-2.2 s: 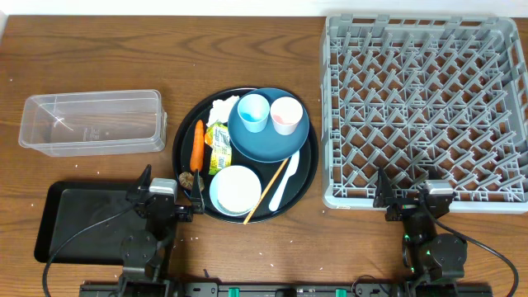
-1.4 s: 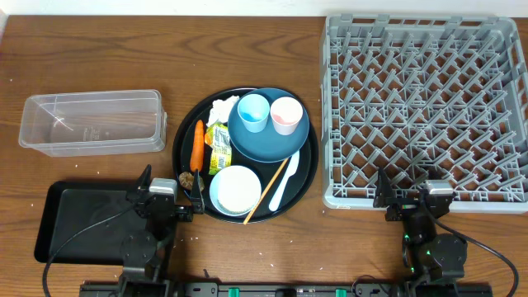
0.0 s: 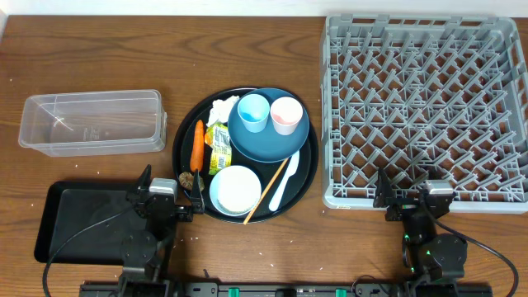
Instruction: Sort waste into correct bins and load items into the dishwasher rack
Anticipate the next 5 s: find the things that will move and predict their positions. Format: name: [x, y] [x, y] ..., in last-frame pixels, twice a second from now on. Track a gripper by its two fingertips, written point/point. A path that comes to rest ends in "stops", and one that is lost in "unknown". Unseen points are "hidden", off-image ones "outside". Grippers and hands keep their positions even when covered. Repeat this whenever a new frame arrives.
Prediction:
robot's left gripper: [151, 168]/[195, 171] [151, 168]/[195, 171] [151, 168]/[195, 171] [151, 168]/[195, 171] [151, 168]/[195, 171] [151, 168]/[195, 171] [151, 168]/[195, 171] [151, 168]/[195, 171] [151, 168]/[195, 171] [151, 170]/[195, 173] [139, 148]/[189, 153]

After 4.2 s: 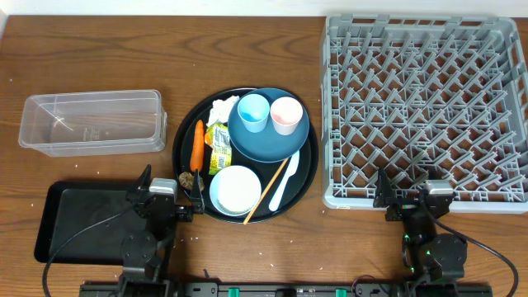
light blue bowl: [235, 191] [235, 191] [235, 191] [235, 191] [235, 191] [235, 191] [235, 191] [235, 191] [229, 189] [212, 182] [166, 178]
white rice: [238, 189] [238, 189] [238, 189] [238, 189] [238, 189] [238, 189] [238, 189] [238, 189] [231, 188] [213, 182] [167, 179]
robot's left gripper: [151, 168]/[195, 171] [145, 170]/[191, 173] [151, 133]/[200, 140] [189, 152]/[218, 154] [219, 169]/[232, 169] [248, 185]/[262, 185] [249, 190]/[263, 190] [257, 192]/[263, 192] [255, 193]/[256, 193] [240, 180]/[241, 180] [182, 161]/[183, 161]

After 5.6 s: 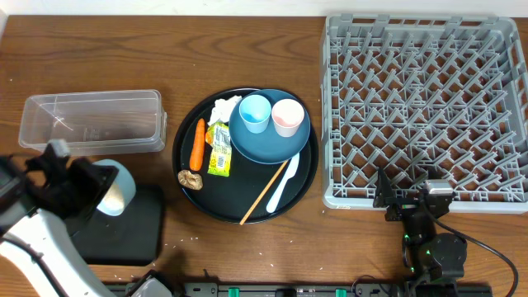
light blue bowl: [111, 187] [105, 205] [96, 200] [91, 200] [87, 200] [87, 200] [89, 200] [87, 202] [109, 178] [143, 154] [192, 160]
white rice: [109, 194] [116, 226] [111, 233] [114, 233] stops
robot's left gripper: [115, 171]/[115, 171] [102, 196]/[102, 196] [95, 191]/[95, 191] [96, 193]/[96, 192] [86, 196]/[86, 196] [85, 196]/[85, 196] [86, 196]/[86, 196] [86, 196]/[87, 196] [111, 172]/[111, 172] [160, 139]/[161, 139] [226, 161]/[227, 161]

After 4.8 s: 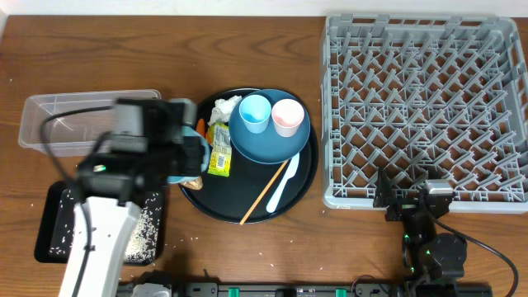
light blue bowl: [182, 155] [207, 168] [227, 180] [229, 188] stops
yellow-green snack wrapper: [219, 148] [219, 148] [219, 148] [219, 148] [219, 148] [219, 148] [219, 148] [219, 148] [178, 127] [104, 120] [59, 132]
robot's left gripper: [206, 152]/[207, 152] [236, 171]/[237, 171] [247, 183]/[248, 183] [244, 188]/[256, 191] [232, 167]/[254, 171] [195, 146]/[214, 146] [205, 150]/[223, 150] [214, 152]/[218, 152] [190, 126]/[191, 126] [88, 113]/[88, 113] [51, 137]/[66, 115]

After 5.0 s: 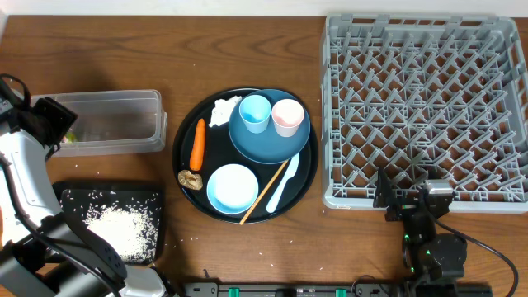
yellow-green snack wrapper: [59, 132] [79, 133] stops
crumpled white napkin: [224, 110] [224, 110] [224, 110] [224, 110] [224, 110] [225, 111] [223, 107] [179, 104] [108, 102] [127, 134] [126, 129]
robot's left gripper: [51, 137]/[66, 115] [108, 92]/[121, 79] [193, 87]/[211, 83] [204, 105]/[221, 101] [212, 110]/[223, 107] [213, 113]/[222, 111] [217, 113]/[217, 113] [161, 81]/[162, 81] [101, 112]/[102, 112] [101, 119]/[103, 117] [106, 116]/[118, 103]

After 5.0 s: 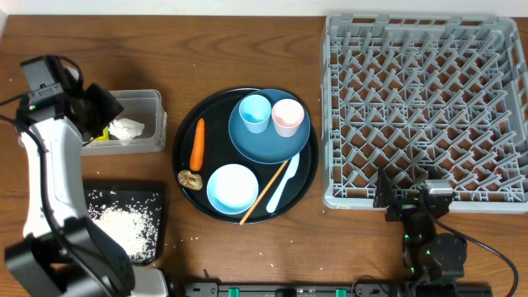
orange carrot: [197, 146] [197, 146] [197, 146] [197, 146] [198, 146] [195, 140] [164, 147] [106, 179] [85, 215] [93, 219] [99, 211]
robot's left gripper: [106, 116]/[118, 103] [163, 111]/[189, 102] [183, 141]/[208, 135] [190, 154]/[210, 151] [195, 154]/[205, 153] [195, 152]/[204, 151] [170, 150]/[180, 147] [102, 185]/[111, 177] [84, 229]/[89, 219] [100, 227]/[104, 218] [104, 216]/[107, 207]

